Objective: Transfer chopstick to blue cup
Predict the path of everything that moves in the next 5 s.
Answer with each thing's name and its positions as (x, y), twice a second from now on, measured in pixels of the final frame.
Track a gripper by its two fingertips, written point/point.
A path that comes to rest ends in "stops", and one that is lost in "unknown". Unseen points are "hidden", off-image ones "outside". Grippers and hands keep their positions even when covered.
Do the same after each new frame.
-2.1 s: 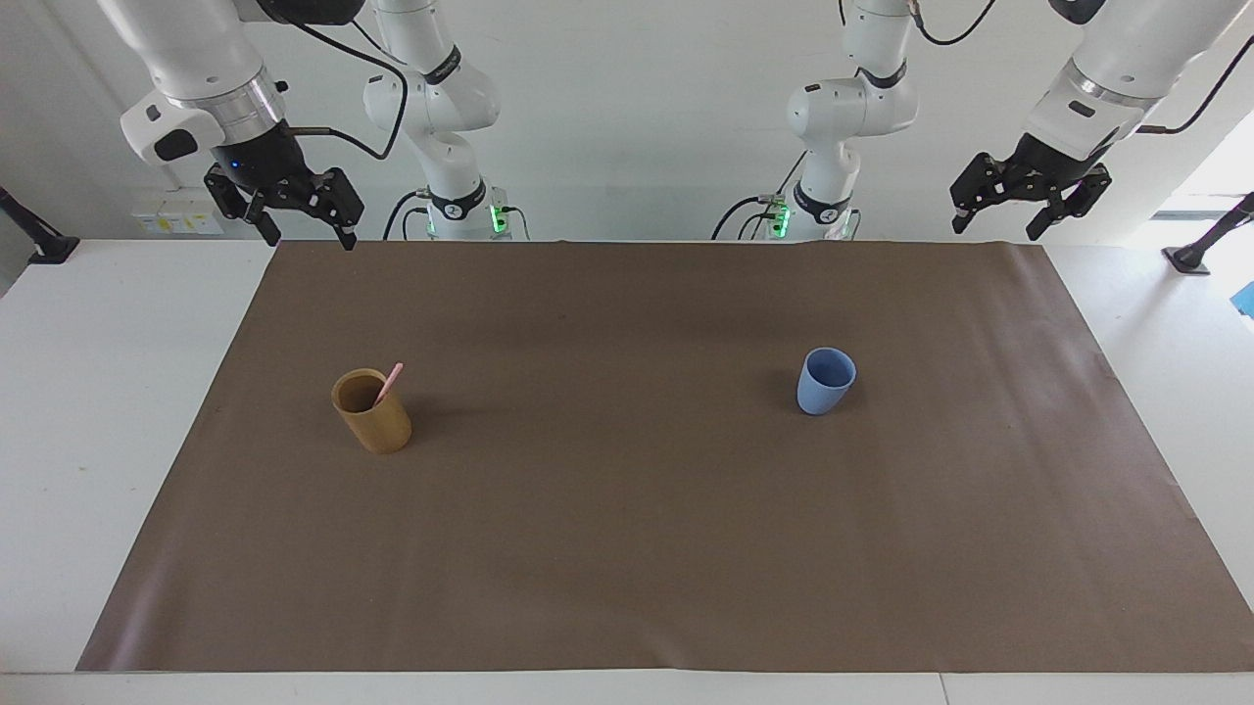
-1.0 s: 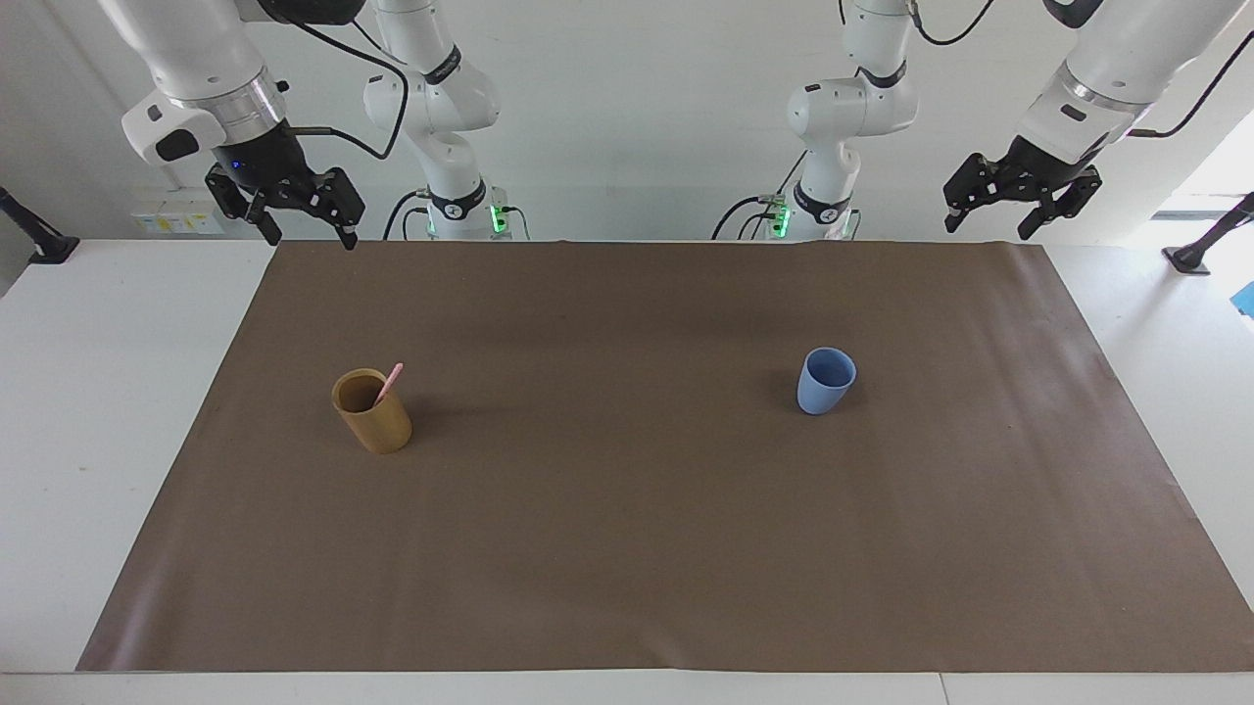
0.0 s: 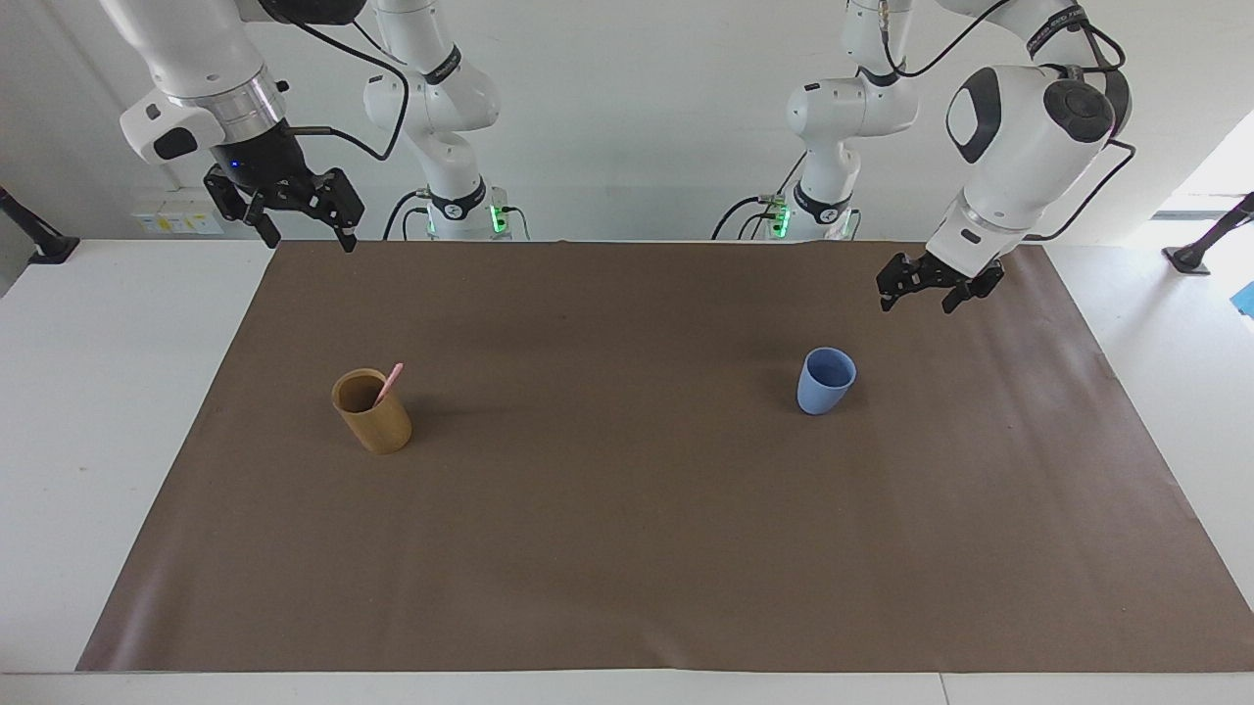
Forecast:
blue cup: (825, 380) (825, 380) (823, 380) (826, 369) (834, 346) (731, 314) (636, 315) (611, 321) (611, 332) (612, 341) (616, 344)
robot's left gripper: (889, 307)/(946, 308) (849, 339)/(903, 338) (821, 369)/(870, 367) (830, 375)/(839, 375) (853, 354)/(856, 354) (751, 318)/(754, 318) (641, 322)/(644, 323) (630, 328)/(633, 328) (628, 338)/(630, 338) (627, 351)/(629, 351) (619, 357)/(651, 356)

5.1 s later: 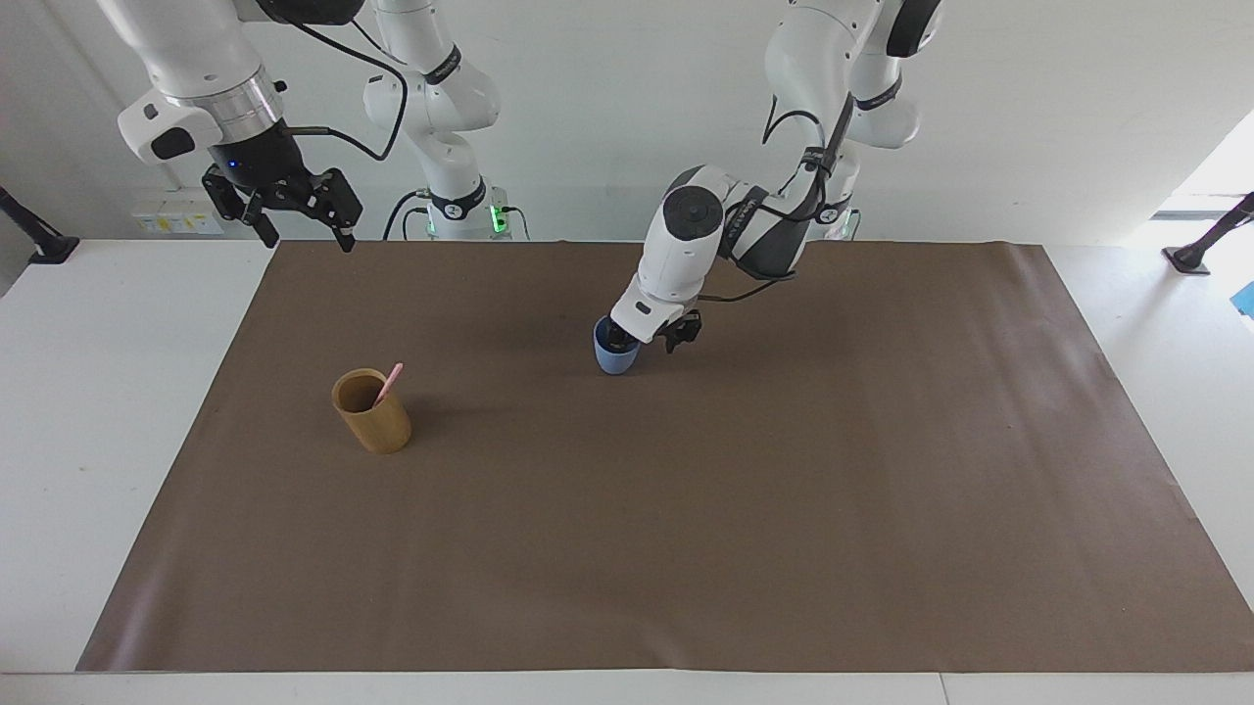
pink chopstick: (384, 394) (384, 394) (384, 394) (384, 394) (379, 389) (364, 369) (362, 321) (464, 293) (567, 275) (597, 287) (611, 315)
robot's left gripper: (621, 354)/(663, 352) (703, 307)/(759, 306) (824, 271)/(884, 270) (932, 233)/(998, 236) (940, 235)/(1007, 238) (942, 221)/(1008, 224) (940, 230)/(1006, 235) stops
robot's right gripper: (275, 242)/(346, 246) (286, 286)/(357, 289) (334, 346)/(403, 348) (372, 373)/(418, 372) (383, 369)/(392, 369) (342, 335)/(351, 335) (321, 272)/(330, 272) (445, 251)/(453, 250) (545, 237)/(553, 236) (585, 248)/(592, 247) (605, 279)/(612, 278)

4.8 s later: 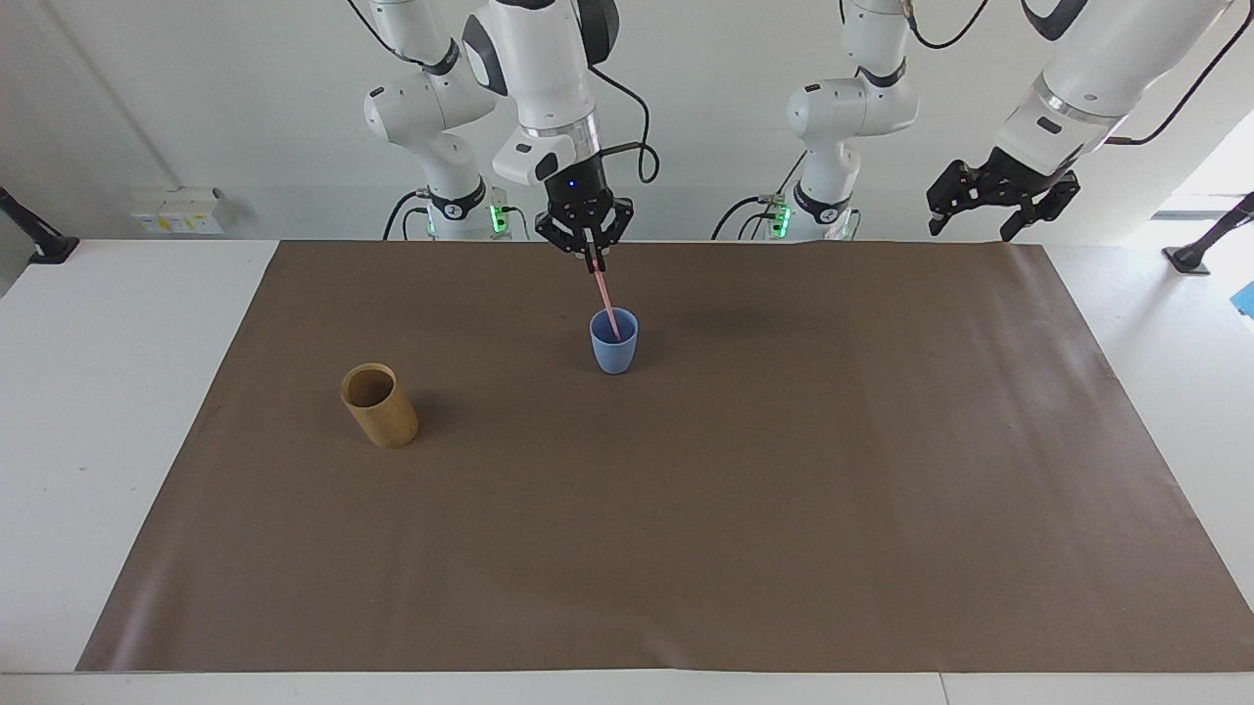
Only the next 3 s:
pink chopstick: (609, 309) (613, 324) (615, 338) stops
robot's right gripper: (593, 269)/(600, 267) (608, 291)/(615, 290) (583, 294)/(615, 290) (453, 278)/(516, 280) (337, 245)/(404, 250) (295, 221)/(362, 231) (290, 232)/(357, 242)

